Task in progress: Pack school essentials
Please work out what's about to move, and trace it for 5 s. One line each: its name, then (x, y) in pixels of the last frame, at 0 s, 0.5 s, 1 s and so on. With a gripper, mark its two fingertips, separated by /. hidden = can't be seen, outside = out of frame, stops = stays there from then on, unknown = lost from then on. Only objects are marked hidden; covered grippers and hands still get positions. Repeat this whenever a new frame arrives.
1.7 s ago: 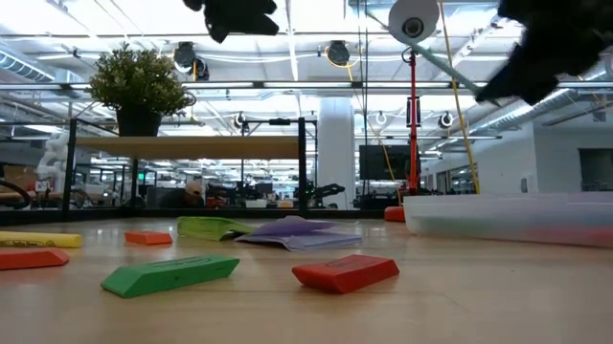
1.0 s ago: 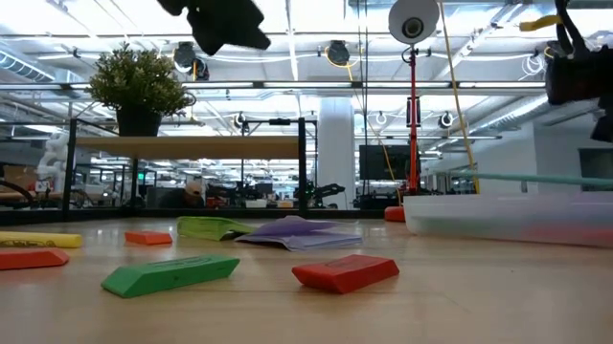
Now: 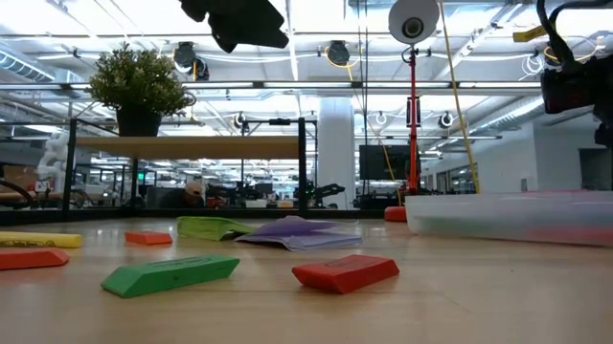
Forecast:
yellow highlighter: (21, 239) (21, 239) (21, 239) (21, 239) (23, 239) (33, 236) (46, 220) (95, 176) (130, 149) (145, 142) (157, 149)
robot's left gripper: (287, 43)/(283, 27) (258, 59)/(248, 38) (117, 175)/(85, 175) (34, 243)/outside (36, 240)/(2, 249) (25, 243)/(15, 246) (44, 226)/(33, 227) (109, 180)/(100, 179) (163, 151)/(156, 149) (180, 140)/(173, 138) (186, 135)/(178, 133)
robot's right gripper: outside (561, 140)/(556, 149) (517, 65)/(503, 82) (521, 83)/(506, 99) (513, 81)/(499, 96) (509, 73)/(496, 89) (457, 75)/(450, 88) (380, 98)/(377, 107) (221, 108)/(236, 112) (214, 114)/(225, 115) (221, 115)/(222, 115)

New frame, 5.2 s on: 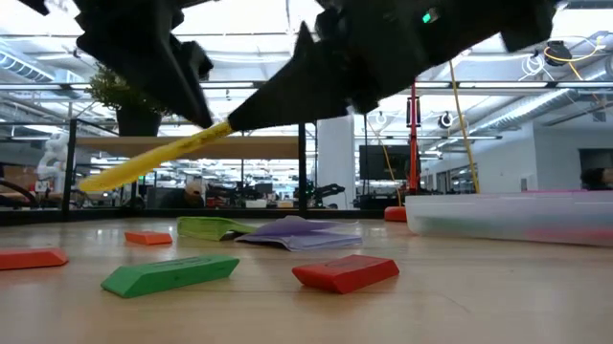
yellow highlighter: (163, 155) (273, 115) (421, 5) (469, 118) (498, 151) (510, 171) (508, 171) (500, 176) (490, 193) hidden hidden
robot's left gripper: (209, 126)/(195, 120) (208, 104)/(185, 94) (204, 39)/(179, 7) (209, 25)/outside (211, 26)/outside (218, 31)/(194, 1) (218, 30)/(195, 0) (219, 29)/outside (219, 29)/outside (215, 30)/outside (208, 55)/(195, 19)
robot's right gripper: (235, 122)/(237, 122) (351, 62)/(349, 65) outside (517, 81)/(516, 82) (542, 114)/(541, 116) (554, 134)/(552, 136) (552, 134)/(550, 135) (543, 142)/(542, 143) (535, 166)/(534, 167) (532, 153)/(529, 159) (521, 69)/(503, 88)

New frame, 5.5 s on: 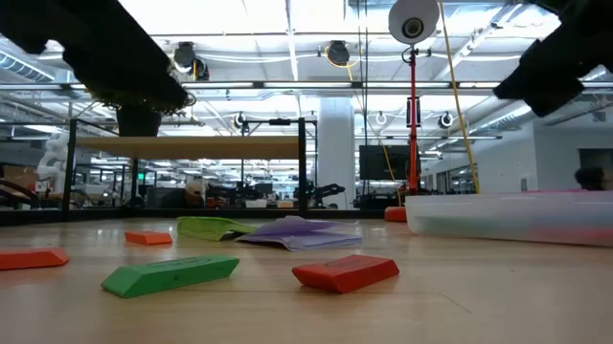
red eraser: (346, 273) (346, 273) (346, 273) (343, 273) (340, 272) (343, 270) (400, 127) (423, 155) (446, 182) (450, 196) hidden
robot's left gripper: (186, 98)/(168, 70) (181, 160)/(150, 140) (202, 149)/(183, 137) (203, 147)/(184, 134) (203, 146)/(184, 133) (203, 146)/(184, 132) (196, 144)/(174, 129) (199, 138)/(176, 120) (203, 135)/(182, 116) (206, 137)/(188, 117) (208, 133)/(188, 114)
robot's right gripper: (518, 67)/(496, 93) (484, 59)/(447, 91) (386, 136)/(325, 159) (372, 254)/(321, 248) (371, 273)/(341, 266) (372, 260)/(348, 257) (416, 123)/(398, 132) (458, 107)/(451, 111) (464, 186)/(464, 186) (455, 198)/(457, 199) (453, 204)/(458, 205)

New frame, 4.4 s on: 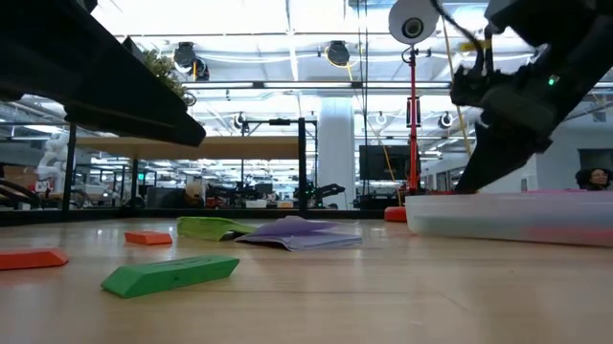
green eraser: (170, 274) (170, 274) (170, 274) (170, 274) (170, 274) (171, 274) (182, 268) (206, 224) (278, 143) (301, 117) (312, 106)
robot's left gripper: (207, 137)/(188, 119) (208, 133)/(188, 114) (208, 134)/(188, 114) (197, 168)/(174, 148) (193, 213)/(197, 218) (183, 272)/(187, 301) (161, 295)/(155, 313) (228, 193)/(225, 203) (286, 122)/(288, 124) (332, 82)/(340, 77) (328, 87)/(336, 82)
robot's right gripper: (455, 192)/(458, 193) (452, 204)/(457, 205) (449, 194)/(457, 197) (464, 126)/(464, 140) (466, 100)/(463, 118) (463, 92)/(459, 111) (461, 88)/(457, 107) (431, 53)/(414, 78) (366, 87)/(343, 103) (338, 107)/(319, 119) (335, 109)/(322, 117)

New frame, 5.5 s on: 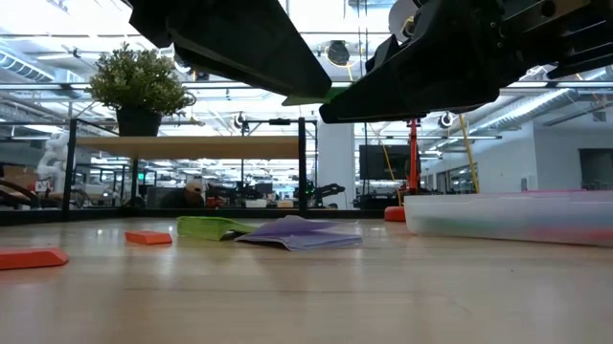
green eraser: (324, 96) (344, 103) (400, 121) (444, 157) (462, 192) hidden hidden hidden hidden hidden hidden
robot's left gripper: (321, 95)/(329, 91) (311, 101)/(328, 91) (247, 105)/(260, 92) (247, 103)/(256, 90) (248, 105)/(258, 92) (236, 112)/(236, 103) (174, 124)/(154, 116) (181, 119)/(167, 109) (179, 119)/(163, 111) (109, 167)/(71, 174) (95, 206)/(56, 220)
robot's right gripper: (332, 111)/(324, 116) (338, 109)/(330, 114) (413, 133)/(408, 135) (443, 182)/(443, 181) (460, 203)/(459, 202) (468, 195)/(465, 195) (497, 158)/(488, 163) (469, 202)/(469, 202) (470, 211)/(470, 210) (463, 163)/(463, 163) (476, 213)/(476, 213)

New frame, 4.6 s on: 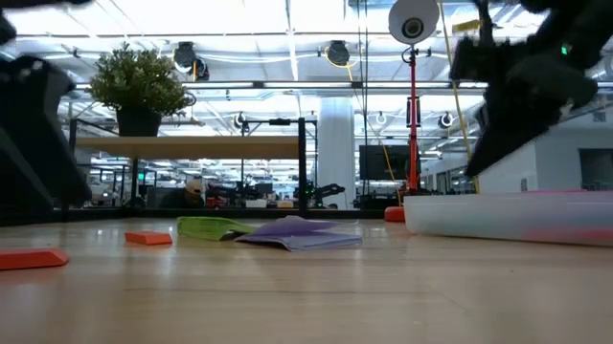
orange eraser: (22, 259) (22, 259) (22, 259) (22, 259) (22, 259) (24, 259) (68, 219) (170, 115) (233, 51) (236, 44) (239, 38)
robot's left gripper: (93, 197)/(56, 211) (98, 203)/(57, 216) (82, 207)/(34, 226) (29, 229)/outside (8, 289)/outside (22, 285)/outside (71, 198)/(57, 198) (211, 90)/(206, 77) (250, 72)/(245, 50) (258, 51)/(252, 24) (270, 40)/outside
robot's right gripper: (466, 175)/(465, 175) (476, 214)/(476, 214) (470, 180)/(470, 180) (486, 143)/(486, 144) (493, 130)/(492, 130) (490, 126)/(489, 127) (467, 103)/(466, 104) (404, 63)/(389, 65) (297, 34)/(282, 19) (282, 42)/(273, 28) (277, 23)/(276, 22)

